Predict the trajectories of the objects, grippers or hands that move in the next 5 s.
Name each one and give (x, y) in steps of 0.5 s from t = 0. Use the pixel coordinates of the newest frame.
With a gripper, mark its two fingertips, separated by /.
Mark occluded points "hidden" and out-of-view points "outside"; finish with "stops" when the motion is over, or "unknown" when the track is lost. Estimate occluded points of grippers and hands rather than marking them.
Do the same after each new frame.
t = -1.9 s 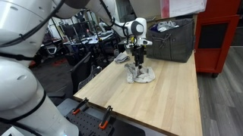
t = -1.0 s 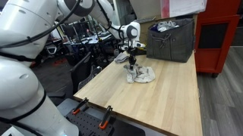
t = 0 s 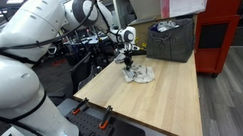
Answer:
gripper: (128, 70)/(128, 70) (125, 69)/(125, 69) (129, 69)/(129, 69) (128, 68)/(128, 68) (127, 64)/(127, 64) (138, 65)/(138, 65) (134, 71)/(134, 71) (132, 72)/(132, 72) (131, 72)/(131, 72) (138, 72)/(138, 72) (135, 77)/(135, 77)

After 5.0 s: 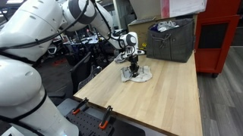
gripper: (135, 77)/(135, 77) (133, 79)/(133, 79) (135, 84)/(135, 84) (138, 83)/(138, 83) (142, 69)/(142, 69) (140, 62)/(140, 62) (145, 56)/(145, 56) (147, 48)/(146, 48) (149, 39)/(141, 44) (147, 35)/(136, 42) (143, 36)/(132, 42)

